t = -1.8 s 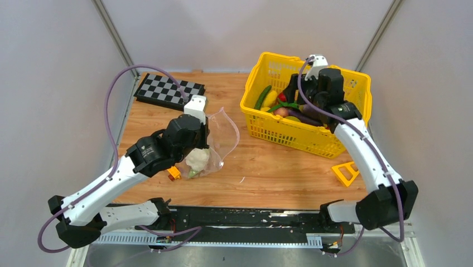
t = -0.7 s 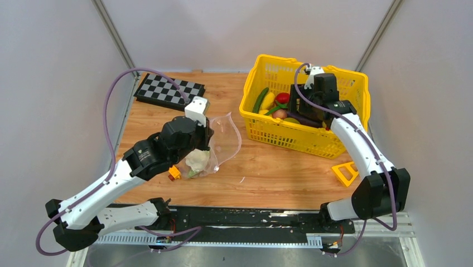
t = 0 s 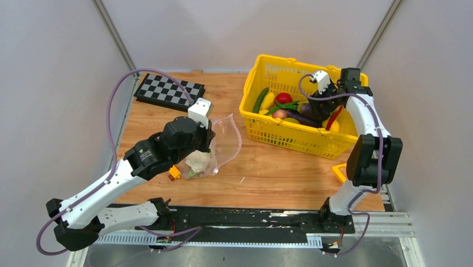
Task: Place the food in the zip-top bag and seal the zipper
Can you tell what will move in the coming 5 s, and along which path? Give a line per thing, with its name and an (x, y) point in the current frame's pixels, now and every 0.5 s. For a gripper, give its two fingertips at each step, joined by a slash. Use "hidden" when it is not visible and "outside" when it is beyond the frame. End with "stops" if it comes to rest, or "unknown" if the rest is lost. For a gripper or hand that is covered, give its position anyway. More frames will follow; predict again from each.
plump purple eggplant: (309, 111) (308, 109) (307, 109) (305, 112) (304, 111) (296, 106) (281, 99) (262, 100) (234, 127) (222, 140) (220, 145)
robot's right gripper: (313, 113)/(324, 102) (311, 114)/(320, 105) (311, 113)/(318, 106) (306, 111)/(316, 103) (309, 118)/(320, 105) (308, 115)/(317, 105) (300, 100)/(312, 90) (257, 118)/(261, 100) (229, 150)/(228, 130) (220, 148)/(221, 128) (221, 142)/(222, 127)

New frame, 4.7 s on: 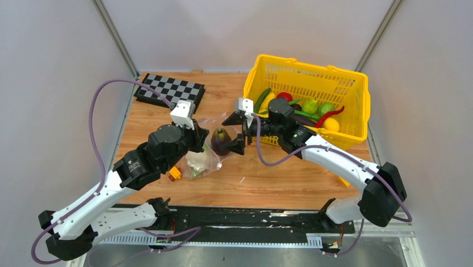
clear zip-top bag: (209, 148) (208, 150) (206, 152) (205, 153) (204, 153) (203, 153) (219, 143) (232, 133) (226, 134) (216, 146) (214, 148)
plump purple eggplant: (221, 142) (219, 147) (218, 153) (216, 154) (214, 154) (212, 154) hidden hidden hidden (217, 164) (216, 162)
white cauliflower: (197, 162) (195, 162) (194, 163) (192, 163) (191, 163) (189, 163) (212, 147) (237, 136) (236, 146) (211, 161) (203, 165)
robot's left gripper: (208, 131)/(208, 131) (208, 131)/(208, 131) (211, 132)/(211, 132) (212, 134)/(212, 134) (209, 136)/(209, 136) (208, 135)/(208, 135) (213, 131)/(213, 131) (219, 126)/(219, 126) (209, 121)/(209, 121) (203, 124)/(203, 124) (205, 125)/(205, 125)
robot's right gripper: (220, 146)/(222, 124) (222, 143)/(223, 128) (219, 162)/(219, 147) (226, 163)/(226, 146) (226, 162)/(227, 147) (227, 159)/(227, 153) (228, 150)/(232, 134) (229, 149)/(237, 126) (211, 141)/(217, 123) (212, 150)/(215, 129) (253, 105)/(271, 86)

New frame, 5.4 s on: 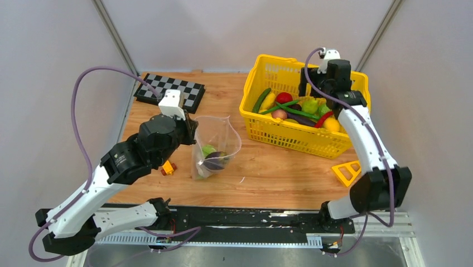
clear zip-top bag: (214, 145) (214, 145) (217, 146) (216, 147) (217, 147) (218, 148) (221, 149) (223, 148) stops
plump purple eggplant: (215, 160) (211, 156) (216, 156) (216, 158) (217, 159) (219, 159) (222, 159) (226, 158) (227, 156) (229, 153) (228, 151)
green pear: (310, 106) (310, 106) (310, 106) (310, 104) (307, 103) (299, 99) (288, 95) (265, 103) (249, 115) (233, 127) (222, 135)
white cauliflower: (204, 163) (200, 151) (199, 154) (198, 156) (198, 156) (199, 157) stops
robot's left gripper: (197, 122)/(197, 122) (205, 124)/(205, 124) (211, 126)/(211, 126) (209, 128)/(209, 128) (210, 128)/(210, 128) (212, 129)/(212, 129) (217, 130)/(217, 130) (221, 129)/(221, 129) (223, 128)/(223, 128) (224, 126)/(224, 126) (222, 124)/(222, 124)
robot's right gripper: (299, 87)/(321, 87) (303, 106)/(323, 108) (306, 99)/(320, 101) (313, 98)/(319, 100) (311, 100)/(316, 101) (306, 98)/(311, 98) (300, 90)/(304, 90) (272, 103)/(273, 100) (248, 137)/(249, 132) (235, 130)/(239, 124) (230, 135)/(236, 123)

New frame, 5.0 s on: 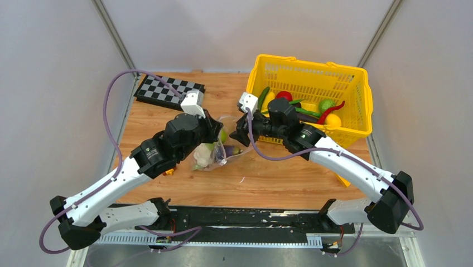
yellow plastic basket: (307, 103) (307, 103) (307, 104) (307, 105) (297, 107) (286, 108) stops
robot's left gripper: (222, 124)/(222, 124) (219, 124)/(219, 124) (218, 125)/(218, 125) (218, 125)/(218, 125) (212, 126)/(212, 126) stops
robot's right gripper: (230, 135)/(236, 123) (238, 128)/(246, 114) (282, 93)/(300, 91) (259, 118)/(274, 113) (231, 99)/(245, 94) (258, 111)/(272, 107) (245, 118)/(255, 115) (237, 125)/(249, 125) (237, 128)/(250, 127) (237, 126)/(249, 126) (245, 120)/(252, 119)

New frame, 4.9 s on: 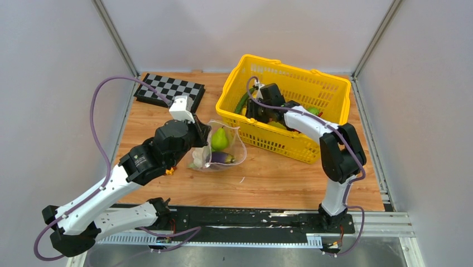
pink peach: hidden hidden hidden hidden hidden hidden (258, 108) (261, 103) (251, 116) (238, 138) (235, 136)
robot's right gripper: (244, 122)/(251, 121) (237, 122)/(249, 122) (235, 126)/(247, 127) (233, 126)/(247, 127) (235, 127)/(248, 127) (238, 118)/(252, 118) (254, 106)/(267, 107) (258, 102)/(269, 101) (248, 121)/(254, 107) (238, 152)/(239, 134) (233, 145)/(240, 126)

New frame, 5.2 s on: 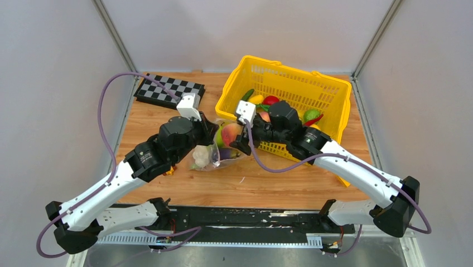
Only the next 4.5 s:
pink peach: (233, 134) (227, 131) (224, 128) (214, 132) (205, 137) stops
robot's left gripper: (218, 126)/(218, 126) (217, 125)/(217, 125) (213, 124)/(213, 124) (208, 123)/(208, 123) stops
robot's right gripper: (230, 143)/(237, 125) (224, 139)/(232, 121) (220, 136)/(230, 118) (215, 137)/(225, 118) (225, 134)/(236, 114) (262, 101)/(284, 95) (279, 107)/(300, 109) (288, 110)/(310, 114) (294, 116)/(314, 121) (295, 120)/(313, 126)

